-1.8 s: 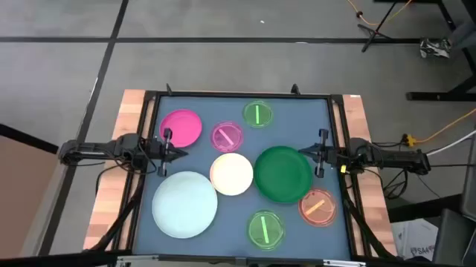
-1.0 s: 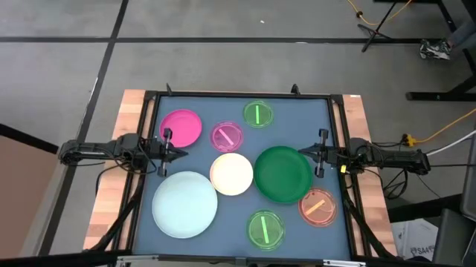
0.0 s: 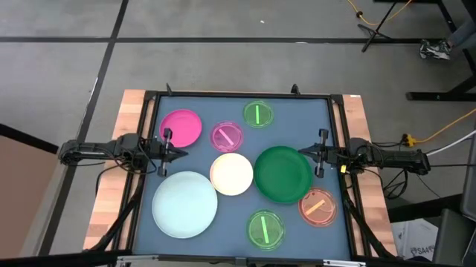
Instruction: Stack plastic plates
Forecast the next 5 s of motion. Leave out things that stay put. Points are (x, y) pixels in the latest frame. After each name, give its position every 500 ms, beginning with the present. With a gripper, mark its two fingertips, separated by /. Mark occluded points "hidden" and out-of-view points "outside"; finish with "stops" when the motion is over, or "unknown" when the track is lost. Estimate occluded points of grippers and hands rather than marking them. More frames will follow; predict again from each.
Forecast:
robot's left gripper: (188, 155)/(188, 155) (188, 151)/(188, 151) (187, 136)/(188, 141) (185, 129)/(186, 136) (195, 123)/(198, 129) (228, 117)/(233, 124) (258, 127)/(262, 134) (261, 142)/(266, 148) (260, 148)/(265, 155) (256, 152)/(261, 158) (254, 155)/(259, 161)

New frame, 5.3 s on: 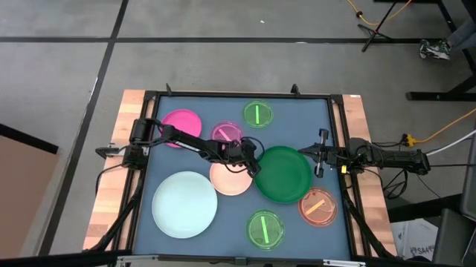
dark green plate: (283, 174) (283, 173) (282, 174) (280, 177) (276, 185) (279, 182) (275, 180) (259, 185) (237, 198) (217, 208) (202, 208)
robot's left gripper: (253, 156)/(259, 162) (254, 160)/(259, 165) (257, 160)/(260, 164) (258, 161)/(260, 163) (260, 161)/(261, 162) (263, 157)/(263, 157) (262, 152)/(262, 152) (248, 157)/(248, 157) (231, 165)/(231, 165) (212, 175)/(212, 175) (188, 175)/(188, 175)

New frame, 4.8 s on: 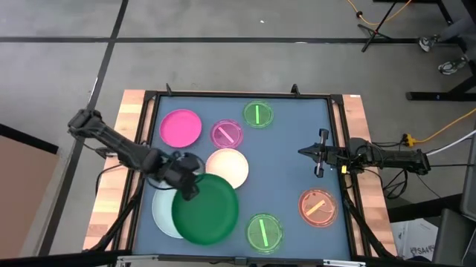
dark green plate: (205, 209) (195, 206) (189, 205) (187, 205) stops
robot's left gripper: (196, 177)/(196, 177) (181, 176)/(181, 176) (176, 178)/(176, 179) (174, 177)/(174, 177) (169, 179)/(170, 180) (169, 179)/(171, 181) (169, 178)/(172, 182) (169, 178)/(172, 182) (169, 179)/(173, 182) (173, 177)/(176, 180) (193, 172)/(194, 176)

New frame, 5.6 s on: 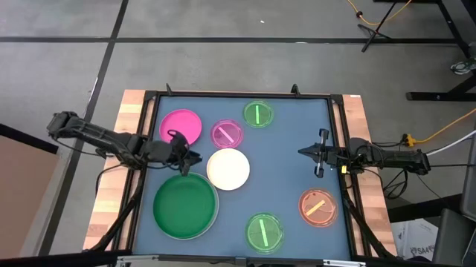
robot's left gripper: (201, 155)/(203, 159) (201, 139)/(204, 143) (199, 130)/(202, 133) (196, 122)/(200, 126) (196, 127)/(199, 132) (193, 137)/(196, 141) (192, 140)/(196, 144) stops

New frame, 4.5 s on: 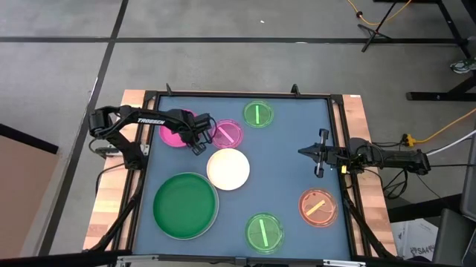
bright pink plate: (180, 128) (180, 128) (184, 125) (185, 131) (180, 152) (178, 175) (179, 193) (181, 200) (185, 200) stops
robot's left gripper: (193, 143)/(193, 143) (192, 144)/(192, 144) (195, 142)/(195, 142) (198, 144)/(198, 145) (192, 171)/(192, 171) (190, 192)/(190, 192) (192, 211)/(192, 211) (194, 215)/(194, 215) (197, 216)/(197, 217) (199, 217)/(199, 217) (199, 218)/(202, 221)

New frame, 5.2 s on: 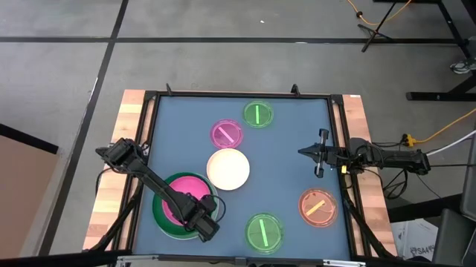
robot's left gripper: (199, 217)/(202, 222) (199, 217)/(202, 222) (198, 217)/(201, 222) (205, 206)/(208, 210) (215, 183)/(218, 188) (220, 165)/(223, 169) (220, 153)/(223, 157) (219, 148)/(222, 152) (214, 150)/(217, 154) (213, 155)/(216, 159) (214, 156)/(216, 158)

